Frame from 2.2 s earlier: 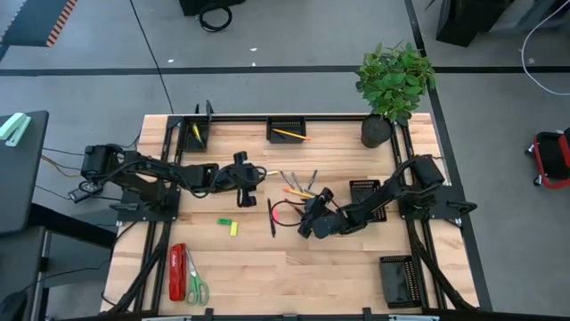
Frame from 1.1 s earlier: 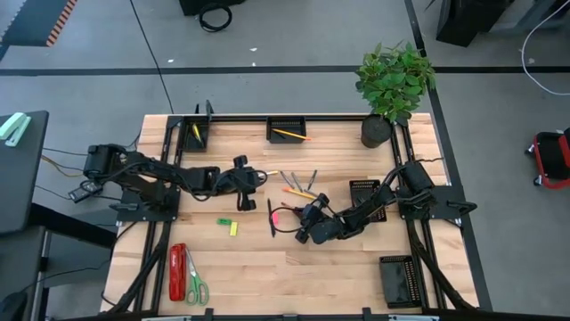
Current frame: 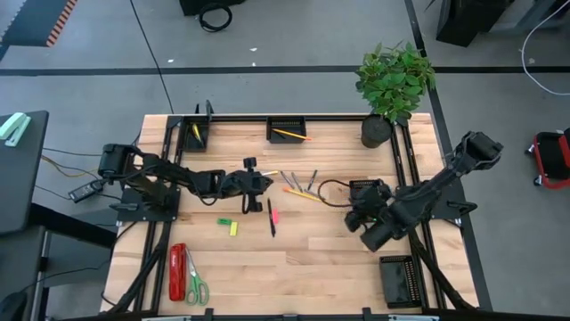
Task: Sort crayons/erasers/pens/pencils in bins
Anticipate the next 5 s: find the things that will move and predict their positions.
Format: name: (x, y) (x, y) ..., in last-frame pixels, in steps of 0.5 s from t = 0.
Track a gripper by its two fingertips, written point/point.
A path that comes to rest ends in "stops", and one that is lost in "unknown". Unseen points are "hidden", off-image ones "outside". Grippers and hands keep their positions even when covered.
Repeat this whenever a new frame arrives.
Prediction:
yellow pencil: (305, 195) (305, 195) (305, 195) (305, 195) (305, 195) (305, 195) (305, 195) (305, 196) (305, 195) (302, 173) (294, 134)
robot's right gripper: (351, 198)/(351, 198) (370, 205)/(371, 204) (369, 205)/(375, 202) (335, 192)/(340, 186) (319, 201)/(321, 195) (318, 200)/(320, 194) (305, 202)/(306, 196) (304, 199)/(305, 194) (304, 196)/(304, 196) (304, 168)/(304, 167) (299, 135)/(299, 134)

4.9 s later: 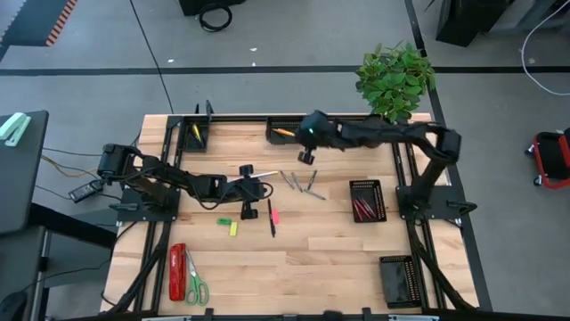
white pencil: (256, 177) (256, 177) (256, 177) (256, 177) (256, 177) (256, 176) (257, 172) (257, 170) (259, 169) (286, 139) (297, 132)
robot's left gripper: (266, 190)/(266, 190) (266, 191)/(266, 191) (266, 192)/(266, 192) (255, 184)/(255, 184) (244, 186)/(244, 186) (244, 191)/(244, 191) (244, 190)/(245, 191) (244, 190)/(245, 191) (244, 190)/(245, 191) (244, 189)/(245, 189) (245, 181)/(245, 182)
robot's right gripper: (300, 138)/(300, 137) (294, 134)/(295, 133) (295, 131)/(296, 129) (291, 135)/(293, 130) (280, 179)/(279, 173) (273, 174)/(273, 167) (272, 175)/(271, 169) (272, 177)/(272, 172) (273, 174)/(273, 173) (301, 141)/(302, 140) (313, 137)/(314, 136)

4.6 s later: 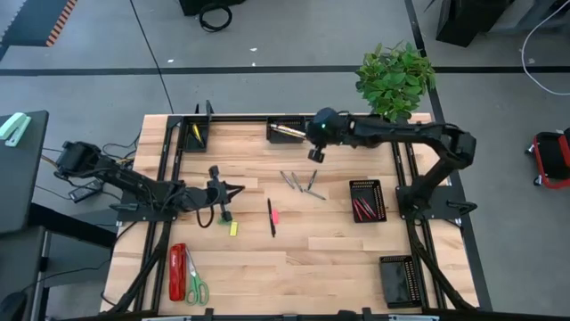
robot's left gripper: (245, 187)/(245, 187) (245, 182)/(245, 182) (245, 182)/(245, 183) (244, 182)/(244, 183) (239, 187)/(239, 188) (241, 187)/(242, 188) (242, 188)/(242, 189) (239, 171)/(239, 172) (240, 173)/(241, 174) (243, 179)/(243, 180) (244, 185)/(244, 186)
robot's right gripper: (308, 137)/(309, 136) (312, 137)/(313, 135) (307, 144)/(309, 139) (297, 170)/(300, 166) (297, 177)/(300, 173) (297, 178)/(300, 174) (297, 176)/(300, 172) (298, 176)/(301, 172) (297, 173)/(300, 169) (299, 178)/(302, 174) (295, 184)/(299, 180)

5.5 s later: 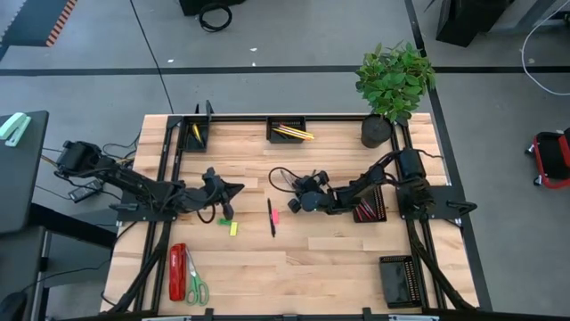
blue crayon: (296, 184) hidden hidden hidden (362, 202) hidden hidden hidden hidden hidden hidden
robot's left gripper: (244, 186)/(244, 186) (243, 190)/(243, 190) (242, 193)/(243, 194) (242, 195)/(243, 195) (243, 204)/(243, 205) (245, 215)/(246, 216) (246, 215)/(246, 216) (246, 219)/(246, 220) (246, 220)/(246, 221) (246, 224)/(247, 225) (246, 228)/(246, 229)
robot's right gripper: (295, 184)/(298, 181) (297, 181)/(298, 181) (327, 180)/(327, 180) (354, 193)/(355, 193) (366, 199)/(366, 199) (365, 200)/(370, 197) (333, 200)/(337, 195) (310, 200)/(313, 195) (314, 196)/(316, 191) (317, 198)/(320, 194) (314, 197)/(315, 195)

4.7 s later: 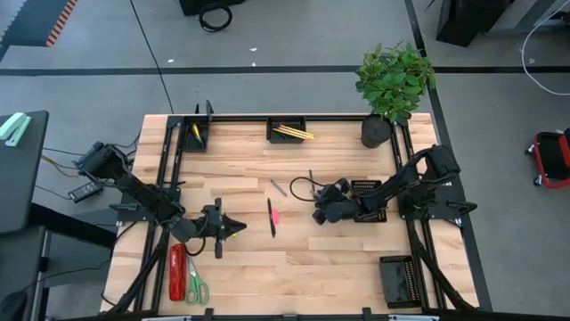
light blue crayon: (321, 197) (319, 197) (318, 199) hidden hidden hidden hidden hidden (370, 207) (370, 207) hidden
green crayon: (312, 180) (312, 180) (312, 180) (312, 180) (312, 180) (312, 180) (312, 180) (312, 180) (312, 180) (310, 186) (330, 192)
robot's left gripper: (246, 226)/(247, 227) (246, 228)/(246, 229) (245, 230)/(245, 232) (244, 233)/(244, 234) stops
robot's right gripper: (314, 198)/(317, 194) (315, 196)/(315, 196) (321, 198)/(321, 198) (361, 191)/(362, 190) (364, 196)/(365, 196) (358, 195)/(363, 192) (327, 194)/(332, 190) (311, 181)/(316, 178) (309, 180)/(314, 178) (310, 185)/(311, 185) (321, 196)/(322, 196)

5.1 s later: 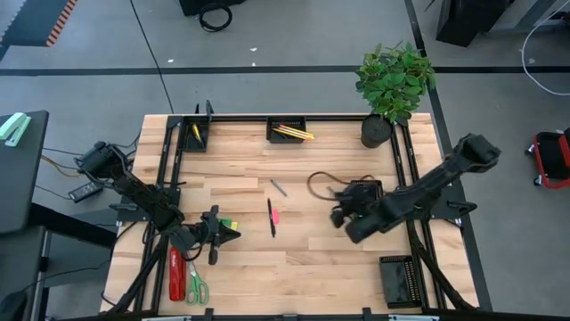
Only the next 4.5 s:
green crayon: (335, 193) (360, 197) (362, 205) (362, 208) (362, 209) hidden (362, 209) stops
robot's right gripper: (334, 195)/(335, 194) (360, 198)/(361, 198) (367, 202)/(369, 201) (357, 204)/(364, 200) (306, 211)/(311, 204) (286, 199)/(290, 192) (276, 191)/(280, 185) (278, 192)/(282, 187) (278, 193)/(278, 193) (279, 193)/(280, 192)

